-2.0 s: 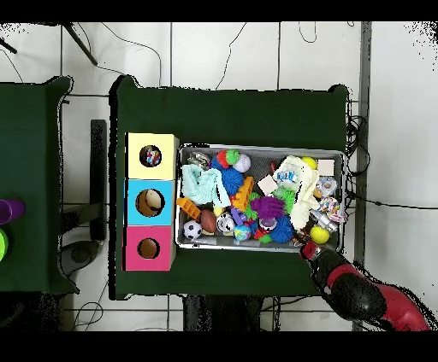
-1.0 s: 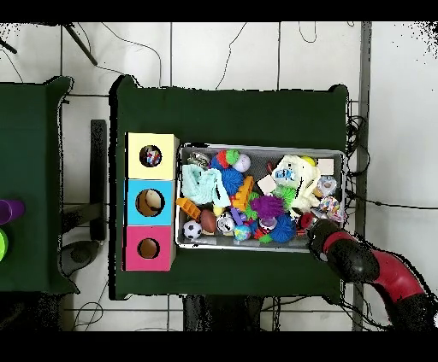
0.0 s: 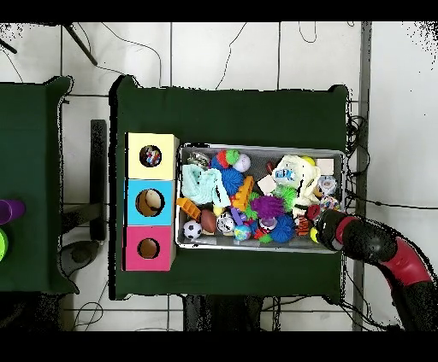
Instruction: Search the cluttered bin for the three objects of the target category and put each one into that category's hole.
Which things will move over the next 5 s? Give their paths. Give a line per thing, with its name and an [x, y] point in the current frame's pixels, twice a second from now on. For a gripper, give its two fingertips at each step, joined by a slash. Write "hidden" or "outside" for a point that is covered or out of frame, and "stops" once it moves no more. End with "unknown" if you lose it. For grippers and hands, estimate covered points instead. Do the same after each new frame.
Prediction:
gripper: [300, 206]/[307, 212] [300, 206]/[308, 211] [306, 199]/[315, 204] [321, 182]/[331, 187] [325, 174]/[336, 179] [312, 174]/[324, 177] [308, 183]/[319, 187] [326, 190]/[336, 195] [329, 199]/[339, 205] [314, 203]/[324, 208] [311, 208]/[321, 213]

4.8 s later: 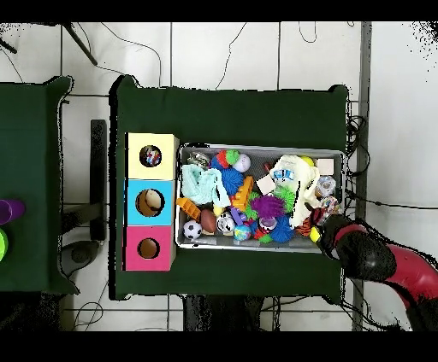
cream knitted cloth: [298, 184] [298, 184] [298, 184] [298, 184] [298, 184] [298, 183] [297, 179] [296, 179] [296, 179] [294, 178] [292, 178]
multicoloured patterned pouch: [329, 206] [331, 207] [331, 207] [331, 207] [331, 206] [329, 204] [329, 201] [328, 201] [328, 201] [327, 193] [325, 186]
shiny silver-blue ball: [326, 186] [326, 186] [326, 186] [326, 186] [327, 185] [327, 184] [328, 182] [328, 182] [328, 182] [328, 179] [328, 174]
gripper: [313, 205]/[323, 210] [309, 210]/[319, 216] [308, 213]/[317, 218] [308, 214]/[317, 220] [309, 213]/[317, 218] [307, 210]/[315, 215] [301, 198]/[309, 200] [301, 199]/[308, 199] [301, 199]/[308, 198] [297, 194]/[304, 192] [293, 196]/[299, 192]

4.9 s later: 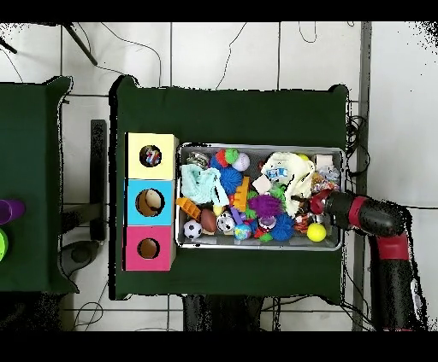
cream knitted cloth: [292, 178] [292, 178] [290, 177] [282, 174] [270, 164] [268, 164] [270, 162] [273, 160] [280, 162] [285, 166] [284, 167]
multicoloured patterned pouch: [325, 186] [325, 186] [323, 184] [315, 180] [311, 167] [310, 167] hidden hidden hidden [320, 189] [317, 189]
blue and white toy car: [276, 173] [276, 173] [276, 173] [268, 172] [258, 173] [257, 173] [251, 176] stops
gripper: [293, 196]/[299, 191] [293, 197]/[299, 192] [292, 196]/[299, 191] [284, 191]/[293, 187] [274, 174]/[284, 170] [274, 175]/[284, 170] [277, 174]/[289, 170] [291, 166]/[305, 163] [305, 171]/[318, 170] [316, 178]/[328, 178] [310, 177]/[323, 176]

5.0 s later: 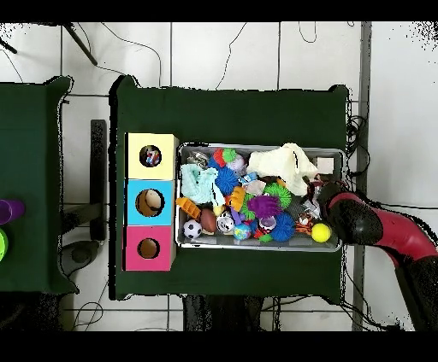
cream knitted cloth: [284, 167] [284, 168] [286, 169] [289, 171] [285, 168] [277, 163] [271, 162] [269, 163] [260, 163] [254, 164] [264, 170]
multicoloured patterned pouch: [317, 189] [315, 192] [316, 196] [318, 199] [318, 199] hidden hidden hidden hidden hidden hidden
gripper: [310, 177]/[323, 176] [303, 177]/[315, 175] [313, 180]/[315, 180] [319, 182]/[319, 182] [314, 179]/[314, 179] [293, 168]/[293, 168] [285, 168]/[285, 168] [285, 169]/[286, 169] [265, 172]/[265, 172] [248, 171]/[248, 171] [269, 180]/[269, 180]

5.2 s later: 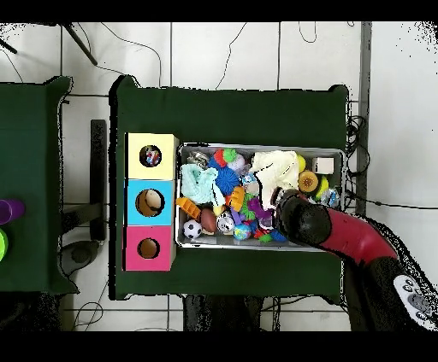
gripper: [287, 192]/[287, 192] [276, 193]/[288, 197] [269, 194]/[282, 198] [296, 199]/[309, 205] [316, 204]/[329, 211] [290, 203]/[303, 208] [292, 220]/[305, 225] [288, 235]/[299, 240] [277, 231]/[289, 235] [276, 233]/[288, 236] [282, 236]/[293, 241]

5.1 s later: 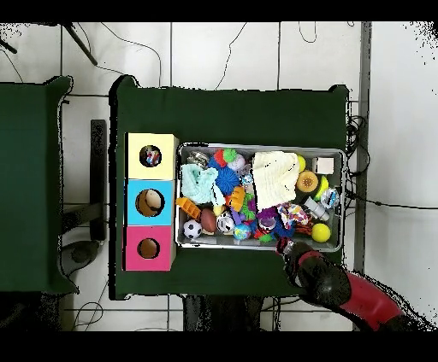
multicoloured patterned pouch: [293, 215] [293, 215] [293, 215] [296, 211] [300, 201] [299, 192] [294, 190] [296, 190] hidden [295, 203] [296, 207]
gripper: [282, 236]/[293, 241] [278, 231]/[289, 236] [276, 227]/[288, 231] [281, 220]/[292, 225] [290, 210]/[301, 215] [302, 207]/[302, 207] [297, 200]/[297, 200] [292, 196]/[292, 196] [288, 190]/[288, 190] [294, 187]/[294, 187] [310, 197]/[310, 197]

